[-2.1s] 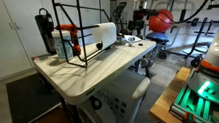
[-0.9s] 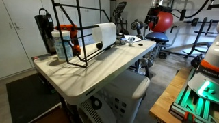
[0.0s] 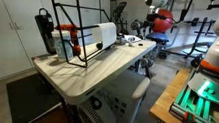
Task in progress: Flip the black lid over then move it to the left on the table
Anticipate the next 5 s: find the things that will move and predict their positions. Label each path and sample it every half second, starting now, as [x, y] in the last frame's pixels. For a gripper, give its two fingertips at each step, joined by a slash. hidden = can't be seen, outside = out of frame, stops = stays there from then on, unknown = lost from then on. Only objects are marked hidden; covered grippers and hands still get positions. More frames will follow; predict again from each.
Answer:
gripper: [149, 33]/[144, 32] [147, 35]/[142, 35] [145, 39]/[141, 39] [144, 41]/[139, 41] [142, 42]/[138, 42] [141, 44]/[137, 43] [141, 44]/[137, 43] [142, 44]/[138, 45] [142, 44]/[138, 44] [141, 41]/[136, 41] [140, 42]/[135, 42]

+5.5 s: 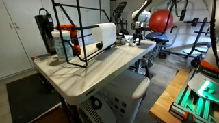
gripper: [139, 43]/[135, 43] [140, 43]/[135, 44] [139, 44]/[136, 44] [140, 44]/[136, 44] [142, 44]/[138, 45] [143, 45]/[139, 45] [144, 45]/[139, 45] [144, 45]/[140, 45] [142, 45]/[141, 44] [144, 43]/[140, 43] [143, 39]/[138, 40]

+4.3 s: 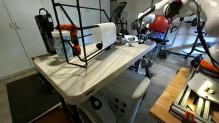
black lid: [141, 43] [141, 43] [141, 42] [141, 42] [141, 42] [142, 41] [142, 40] [143, 38] [144, 37] [145, 37] [143, 39]
gripper: [143, 44]/[140, 44] [143, 41]/[139, 42] [142, 38]/[137, 40] [143, 40]/[138, 42] [144, 42]/[140, 43] [144, 42]/[141, 43] [145, 39]/[143, 40] [144, 37]/[142, 38] [146, 37]/[146, 39] [145, 37]/[146, 39] [142, 38]/[142, 40]

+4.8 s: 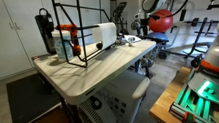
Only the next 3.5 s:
black lid: [145, 37] [139, 41] [134, 45] [131, 47] [130, 48] stops
gripper: [145, 37]/[145, 39] [139, 42]/[139, 44] [136, 45]/[135, 46] [133, 46]/[131, 48] [132, 47]/[130, 49] [135, 44]/[133, 47] [145, 40]/[142, 42] [152, 28]/[148, 29]

